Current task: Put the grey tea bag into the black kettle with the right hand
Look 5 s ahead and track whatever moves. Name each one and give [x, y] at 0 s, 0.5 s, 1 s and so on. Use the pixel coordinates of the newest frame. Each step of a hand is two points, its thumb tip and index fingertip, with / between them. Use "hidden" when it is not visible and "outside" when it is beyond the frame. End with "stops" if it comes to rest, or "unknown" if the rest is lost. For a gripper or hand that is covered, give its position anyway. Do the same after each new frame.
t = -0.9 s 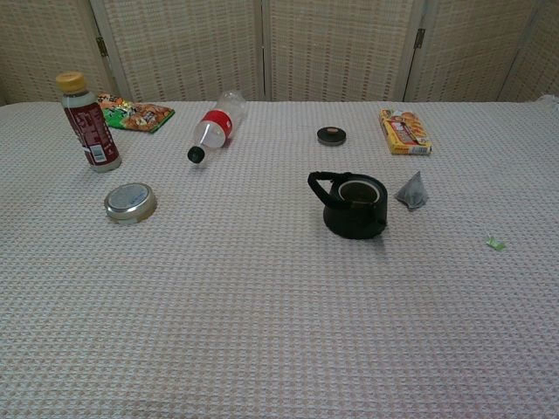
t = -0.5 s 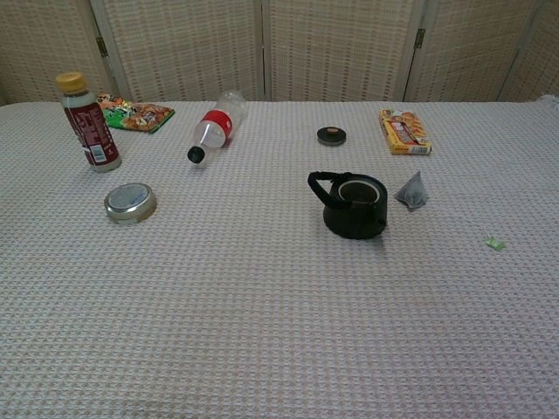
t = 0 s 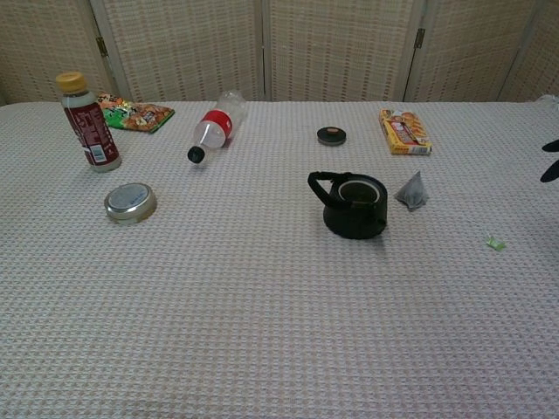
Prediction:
grey tea bag with green tag: [412, 192] [412, 192] [412, 192] [412, 192] [412, 192] [412, 192] [412, 192] [416, 195] [439, 209] [430, 202] [384, 174]
right robot hand: [557, 215]/[542, 181] [535, 232]/[500, 199] [523, 247]/[494, 219] [512, 252]/[490, 229] [505, 252]/[487, 233] [501, 252]/[493, 237] [500, 230]/[496, 216] [497, 164]/[494, 148] [473, 95]/[471, 76] [441, 74]/[439, 54] [417, 72]/[415, 52]

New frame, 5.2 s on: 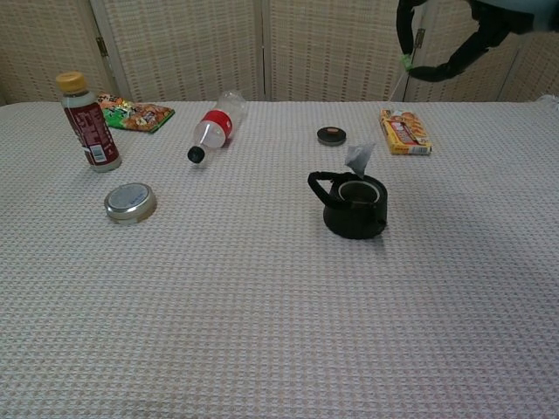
grey tea bag with green tag: [359, 159] [365, 189] [366, 192] [366, 192] [366, 192] [366, 192] [366, 192] [366, 192] [365, 194] [364, 197] [364, 199]
right robot hand: [410, 72]/[408, 53] [403, 86]/[399, 67] [412, 135]/[407, 117] [461, 226]/[433, 195] [528, 267]/[433, 196] [485, 184]/[421, 155] [434, 155]/[395, 157] [408, 175]/[376, 175] [397, 190]/[369, 188] [391, 202]/[363, 197] [445, 181]/[406, 164]

